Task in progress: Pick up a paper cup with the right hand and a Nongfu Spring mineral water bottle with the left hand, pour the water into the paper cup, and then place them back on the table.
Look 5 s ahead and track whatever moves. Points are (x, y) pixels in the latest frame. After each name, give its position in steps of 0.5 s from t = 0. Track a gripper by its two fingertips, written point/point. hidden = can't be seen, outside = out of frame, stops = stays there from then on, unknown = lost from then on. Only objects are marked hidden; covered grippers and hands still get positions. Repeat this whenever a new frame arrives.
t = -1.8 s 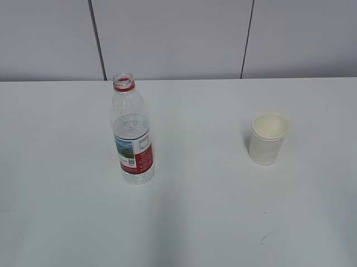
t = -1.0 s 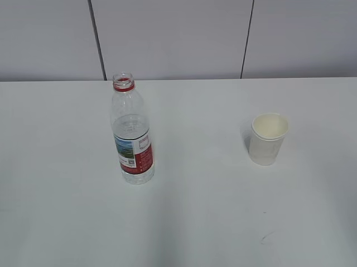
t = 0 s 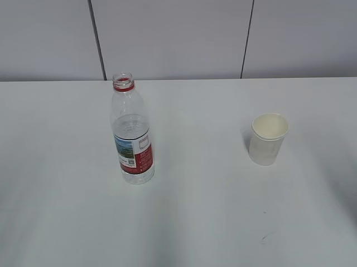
robot's left gripper: outside outside outside (8, 109)/(23, 111) (58, 129)/(71, 132) (80, 142)/(91, 147) (86, 143)/(114, 159) (101, 140)/(128, 157) (123, 137)/(147, 152) (130, 126)/(153, 139) (130, 126)/(152, 139)
robot's right gripper: outside outside outside outside outside outside outside outside outside (343, 97)/outside (302, 126)/(327, 119)

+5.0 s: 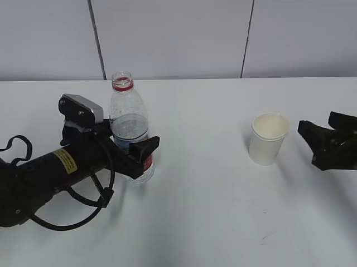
clear water bottle with red label: (132, 133) (131, 132) (130, 131) (130, 131) (130, 131) (130, 131) (130, 131) (130, 131) (128, 129) (127, 129) (126, 126)
white paper cup: (268, 139) (268, 139) (268, 139) (266, 138) (264, 137) (262, 136) (261, 136) (261, 136) (261, 137) (252, 144) (235, 146)
robot's left gripper: (130, 126)/(152, 139) (129, 126)/(151, 138) (129, 126)/(151, 138) (129, 126)/(151, 138) (129, 126)/(151, 138) (129, 126)/(151, 138) (129, 126)/(151, 138) (129, 126)/(151, 138) (130, 126)/(150, 137) (132, 127)/(148, 136) (138, 127)/(152, 137)
robot's right gripper: (302, 126)/(327, 119) (290, 144)/(313, 137) (277, 159)/(303, 150) (266, 157)/(292, 147) (257, 149)/(281, 138) (248, 145)/(269, 131) (245, 145)/(265, 131) (248, 142)/(263, 133) (249, 142)/(263, 133) (241, 150)/(253, 140) (227, 149)/(237, 137)

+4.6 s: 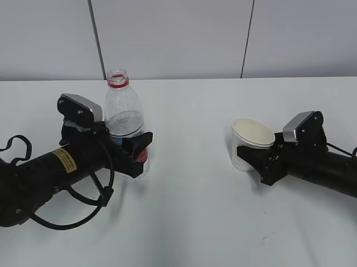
clear water bottle with red label: (127, 129) (126, 125) (126, 122) (124, 118) (117, 114) (109, 110) (101, 106) (94, 101) (91, 98) (88, 97) (86, 95)
white paper cup: (250, 145) (233, 146) (215, 148) (199, 148) (185, 143) (173, 140) (165, 144) (159, 148) stops
robot's left gripper: (133, 128)/(148, 136) (138, 124)/(152, 134) (135, 119)/(148, 132) (130, 114)/(142, 129) (120, 106)/(133, 121) (110, 99)/(123, 116) (105, 91)/(117, 109) (96, 86)/(106, 105) (92, 85)/(101, 104) (91, 81)/(98, 100) (89, 78)/(95, 97)
robot's right gripper: (240, 152)/(251, 140) (222, 150)/(232, 137) (196, 151)/(205, 137) (192, 157)/(200, 142) (174, 153)/(182, 138) (166, 147)/(173, 132) (151, 155)/(158, 139) (152, 157)/(159, 141) (152, 157)/(159, 141) stops

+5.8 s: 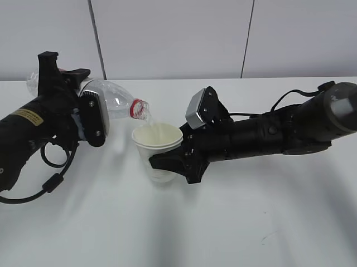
clear water bottle with red label: (84, 95) (82, 93) (81, 92) (81, 91) (80, 91) (80, 90) (79, 90) (77, 91) (75, 89) (80, 93) (78, 101)
white paper cup: (158, 152) (158, 152) (158, 152) (158, 152) (158, 153) (158, 153) (158, 153) (158, 153) (158, 153) (159, 148) (161, 141)
robot's left gripper: (88, 75)/(92, 95) (87, 74)/(91, 94) (86, 72)/(90, 92) (85, 71)/(90, 91) (85, 71)/(89, 91) (84, 71)/(89, 90) (82, 70)/(87, 90) (80, 71)/(85, 91) (77, 71)/(84, 91) (79, 77)/(91, 95) (67, 94)/(84, 108)
robot's right gripper: (152, 162)/(159, 145) (153, 162)/(159, 145) (153, 162)/(159, 145) (153, 162)/(159, 146) (153, 162)/(159, 146) (153, 163)/(159, 146) (153, 163)/(159, 146) (153, 163)/(159, 146) (153, 163)/(159, 146) (152, 156)/(160, 140) (152, 148)/(161, 134)

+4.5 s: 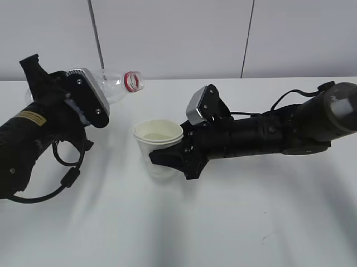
clear water bottle with red label: (80, 93) (78, 101) (76, 108) (76, 108) (82, 104) (86, 106) (80, 103) (79, 104) (82, 107) stops
white paper cup: (159, 148) (160, 141) (162, 134) (166, 126) (181, 110) (208, 99) (231, 95) (233, 103) (233, 107) stops
robot's left gripper: (80, 77)/(91, 95) (67, 93)/(83, 107) (71, 108)/(91, 116) (79, 109)/(99, 111) (84, 106)/(103, 108) (89, 108)/(108, 112) (81, 103)/(101, 106) (81, 106)/(100, 109) (82, 106)/(102, 109) (83, 106)/(102, 109) (84, 110)/(103, 114)
robot's right gripper: (152, 157)/(160, 141) (152, 149)/(161, 134) (153, 140)/(163, 127) (154, 133)/(164, 122) (168, 113)/(182, 105) (197, 102)/(213, 96) (221, 100)/(239, 97) (221, 109)/(239, 106) (221, 110)/(239, 107) (221, 110)/(239, 107) (216, 112)/(240, 106)

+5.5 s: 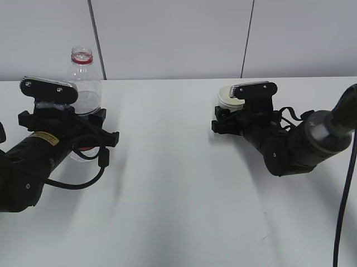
clear water bottle with red label: (84, 109) (84, 108) (78, 106) (72, 96) (78, 98) (77, 98) (73, 99) (70, 100) (69, 100) (74, 100) (75, 101)
robot's left gripper: (84, 108)/(103, 112) (84, 107)/(102, 111) (77, 105)/(96, 109) (68, 90)/(87, 93) (82, 98)/(100, 101) (78, 97)/(96, 99) (72, 97)/(98, 99) (62, 93)/(89, 96) (54, 91)/(83, 93) (51, 91)/(80, 95) (50, 92)/(80, 96)
robot's right gripper: (219, 111)/(244, 107) (220, 121)/(244, 116) (225, 120)/(250, 115) (231, 118)/(258, 113) (236, 122)/(263, 115) (236, 121)/(263, 114) (236, 120)/(263, 114) (236, 120)/(263, 114) (236, 121)/(263, 115) (244, 116)/(272, 109) (250, 128)/(279, 119)

